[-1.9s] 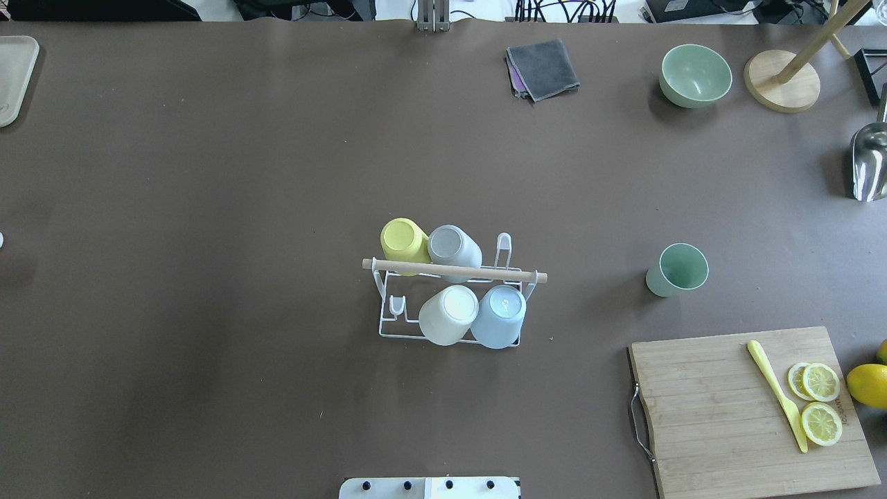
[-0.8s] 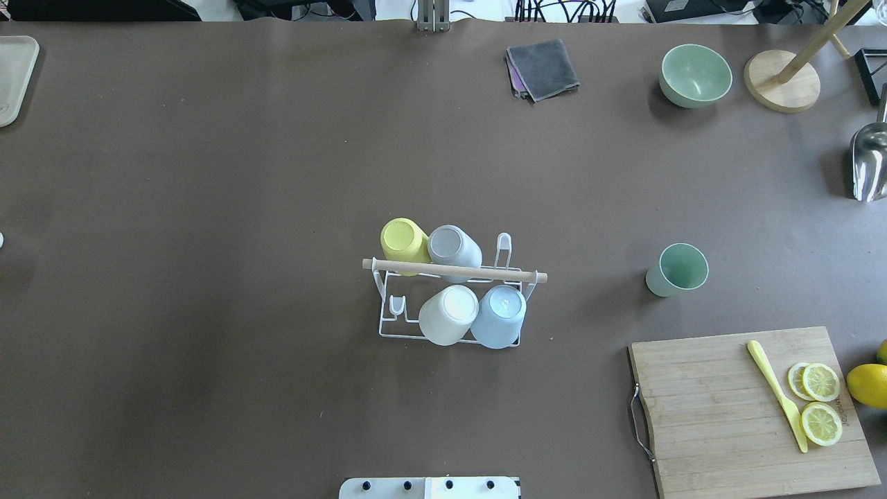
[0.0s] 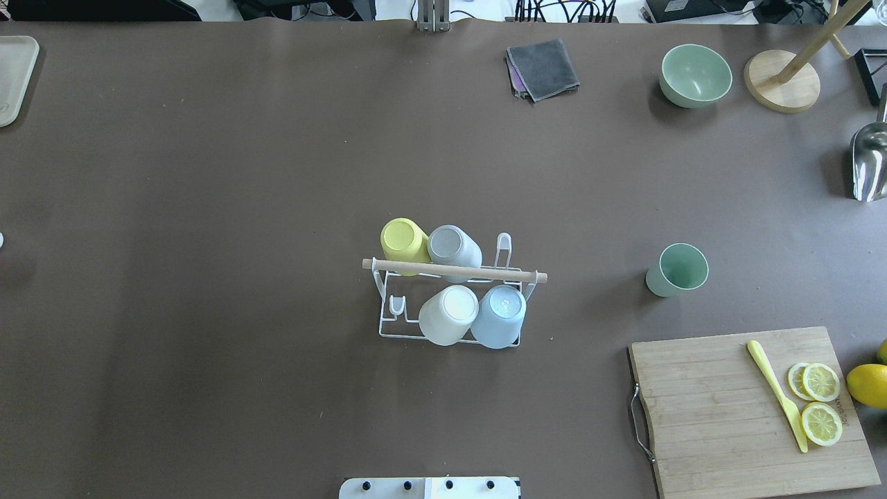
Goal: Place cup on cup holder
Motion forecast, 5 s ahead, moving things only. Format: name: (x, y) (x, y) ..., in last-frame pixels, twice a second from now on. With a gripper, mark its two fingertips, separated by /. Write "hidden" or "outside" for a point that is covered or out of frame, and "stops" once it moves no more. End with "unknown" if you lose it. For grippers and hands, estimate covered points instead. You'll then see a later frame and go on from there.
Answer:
robot's right gripper: outside outside outside outside outside (829, 176)/outside (771, 191)/(832, 181) (730, 229)/(788, 209) (693, 247)/(745, 222) (653, 224)/(697, 195) (643, 221)/(680, 189)

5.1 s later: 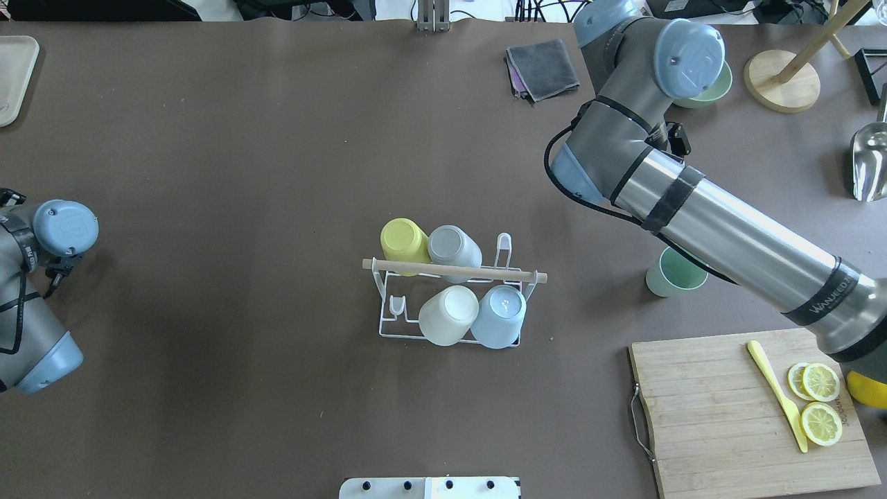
green cup: (676, 270) (676, 270) (676, 270) (676, 270) hidden hidden hidden (676, 270) (681, 273) (686, 273) (696, 271)
robot's right gripper: (641, 220)/(676, 187) (642, 225)/(675, 194) (640, 241)/(675, 210) (641, 252)/(674, 220) (642, 264)/(674, 232) (643, 274)/(674, 242) (646, 280)/(676, 248) (647, 295)/(675, 262) (664, 300)/(691, 266) (674, 304)/(701, 269) (693, 305)/(712, 277)

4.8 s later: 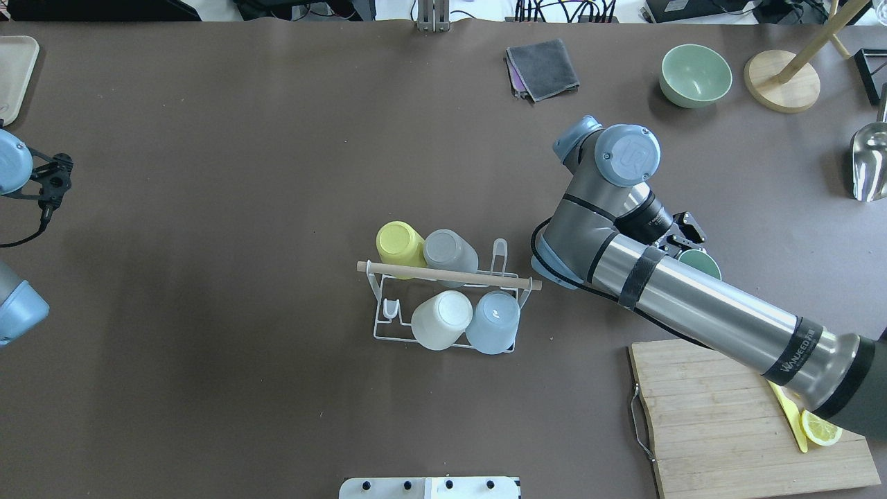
green cup: (692, 273) (704, 268) (726, 246) (704, 215) (646, 186) (602, 154) (579, 126) (569, 125) (543, 150) (516, 181) (509, 197)
pink cup: hidden hidden hidden hidden (83, 101) (101, 94) (152, 105) (250, 170) (336, 258) (356, 278) (368, 288)
robot's left gripper: outside outside outside (47, 83)/(54, 131) (89, 79)/(99, 125) (114, 75)/(131, 121) (151, 69)/(176, 116) (300, 148)/(313, 199) (370, 232)/(373, 291) (390, 237)/(395, 293) (403, 234)/(409, 289)
robot's right gripper: (684, 305)/(707, 273) (701, 300)/(719, 272) (722, 283)/(740, 252) (714, 250)/(731, 217) (644, 212)/(662, 181) (583, 184)/(604, 157) (560, 153)/(581, 128) (555, 144)/(573, 119) (523, 178)/(536, 147) (491, 211)/(502, 176) (479, 232)/(491, 196)

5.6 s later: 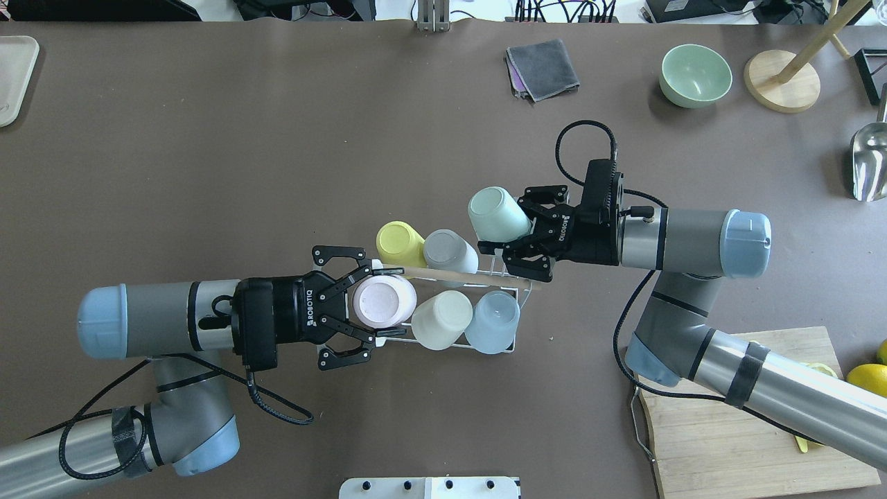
green cup: (500, 219) (505, 224) (504, 240) (501, 257) stops
pink cup: (384, 301) (384, 313) (385, 318) stops
robot's left gripper: (414, 270)/(416, 324) (414, 286)/(416, 338) (416, 292)/(416, 343) (417, 292)/(417, 342) (416, 292)/(417, 341) (420, 286)/(422, 334) (421, 284)/(423, 332) (420, 284)/(422, 332) (416, 276)/(419, 338) (416, 275)/(420, 340) (419, 267)/(425, 335)
robot's right gripper: (478, 242)/(490, 207) (483, 248)/(494, 213) (487, 251)/(498, 216) (491, 259)/(506, 210) (512, 250)/(526, 202) (598, 229)/(604, 186) (706, 206)/(712, 173) (797, 179)/(813, 163) (832, 163)/(860, 158) (866, 158)/outside outside

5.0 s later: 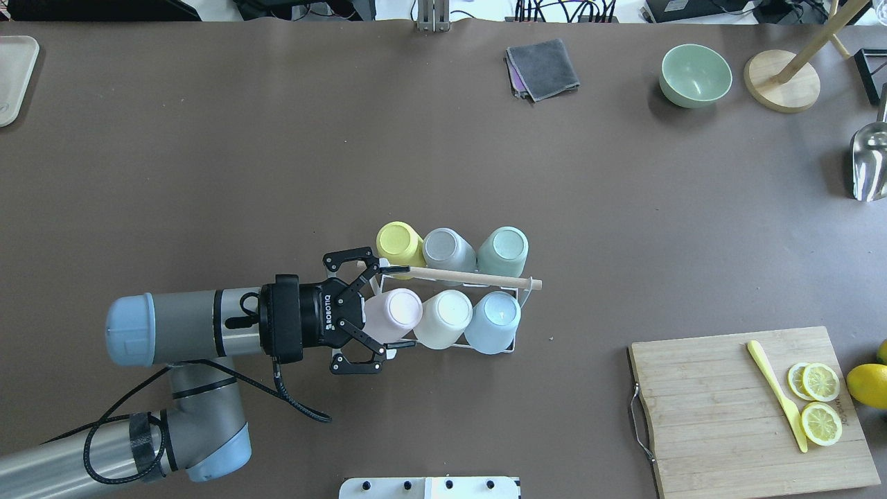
robot's left gripper: (419, 269)/(425, 337) (407, 221)/(420, 285) (370, 183)/(391, 236) (304, 175)/(331, 222) (196, 181)/(233, 223) (111, 202)/(163, 228) outside/(43, 214) outside outside outside outside

